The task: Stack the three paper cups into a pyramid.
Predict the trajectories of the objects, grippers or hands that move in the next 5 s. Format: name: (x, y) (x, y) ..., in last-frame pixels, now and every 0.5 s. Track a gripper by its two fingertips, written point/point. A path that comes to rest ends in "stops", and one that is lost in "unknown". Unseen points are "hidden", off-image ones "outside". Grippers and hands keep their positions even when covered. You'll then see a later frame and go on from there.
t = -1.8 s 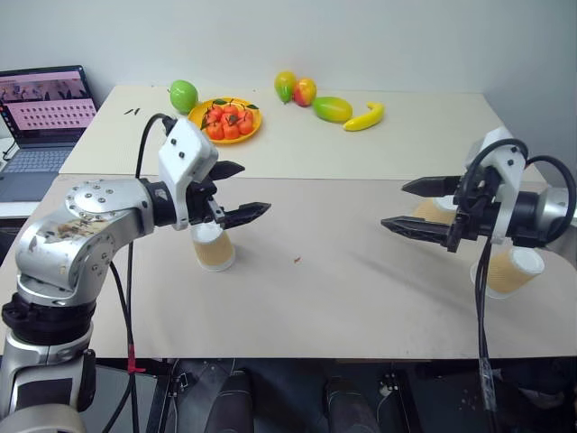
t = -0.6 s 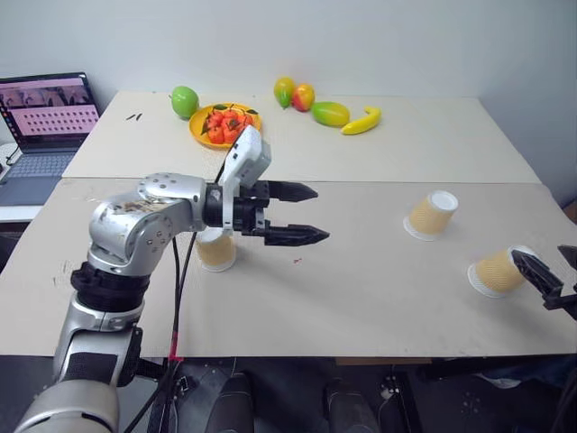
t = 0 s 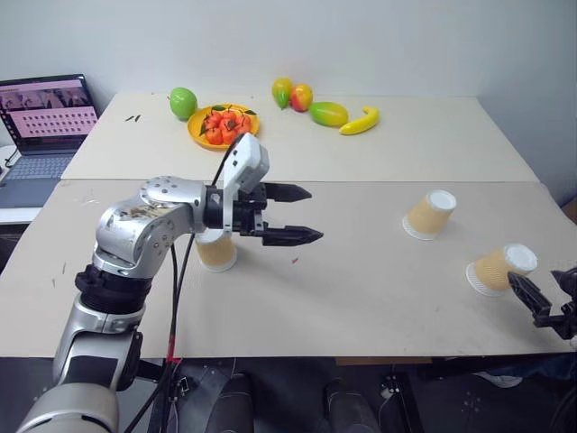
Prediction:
tan ribbed paper cup: (501, 270) (501, 270) (449, 251) (396, 232) (347, 239) (321, 256) stops
left gripper: (313, 196)/(324, 235) (306, 185)/(320, 225) (292, 190)/(307, 229) (278, 195)/(293, 233) (271, 195)/(289, 233) (271, 192)/(291, 231) (272, 192)/(291, 231) (276, 189)/(294, 229) (278, 184)/(296, 224) (271, 187)/(290, 227) (267, 187)/(287, 227)
right gripper: (551, 272)/(508, 272) (526, 255)/(488, 261) (466, 228)/(437, 246) (406, 200)/(386, 231) (351, 207)/(336, 239) (319, 226)/(305, 254) (370, 194)/(350, 225) (445, 182)/(416, 206) (469, 209)/(436, 221) (445, 195)/(417, 207) (432, 183)/(409, 198)

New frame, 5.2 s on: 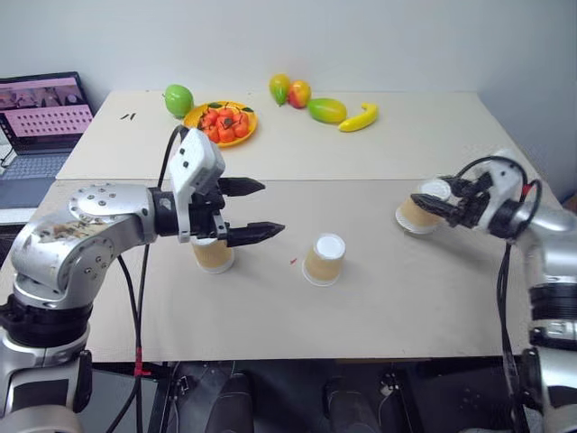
tan ribbed paper cup: (423, 207) (392, 237) (373, 256) (361, 262) stops
tan ribbed paper cup: (215, 245) (215, 245) (215, 245) (215, 245) (215, 245) (215, 245) (215, 245) (215, 245) (215, 245) (238, 230) (317, 174)
left gripper: (266, 186)/(286, 226) (278, 183)/(296, 225) (277, 181)/(295, 222) (272, 180)/(290, 220) (271, 180)/(290, 220) (236, 198)/(258, 232) (173, 243)/(211, 262) (176, 236)/(217, 253) (203, 218)/(243, 235) (226, 203)/(257, 218) (311, 138)/(343, 170)
right gripper: (431, 180)/(410, 196) (392, 207)/(379, 235) (371, 226)/(359, 253) (356, 227)/(343, 256) (361, 202)/(346, 233) (386, 189)/(379, 232) (387, 180)/(383, 218) (397, 171)/(392, 208) (413, 159)/(406, 199) (419, 160)/(410, 204) (425, 186)/(412, 226)

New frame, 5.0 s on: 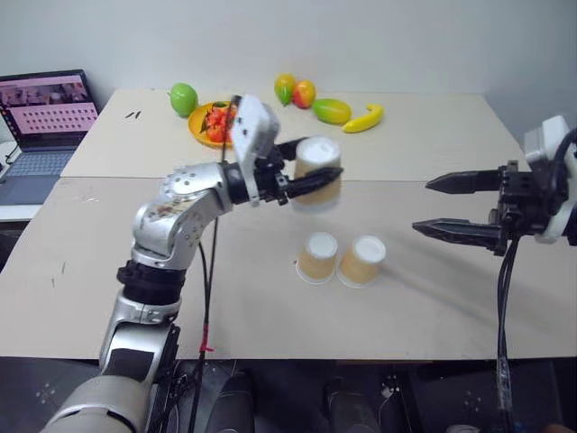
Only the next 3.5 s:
tan ribbed paper cup: (317, 174) (352, 203) (352, 210) (348, 220) (349, 224) stops
left gripper: (311, 138)/(343, 170) (357, 165)/(381, 200) (362, 175)/(381, 212) (359, 187)/(375, 221) (361, 191)/(377, 226) (367, 191)/(379, 230) (353, 181)/(366, 219) (288, 182)/(304, 217)
right gripper: (425, 186)/(412, 226) (445, 200)/(425, 239) (454, 206)/(431, 244) (455, 200)/(429, 238) (459, 195)/(432, 232) (456, 193)/(430, 229) (448, 196)/(424, 232) (445, 218)/(422, 251)

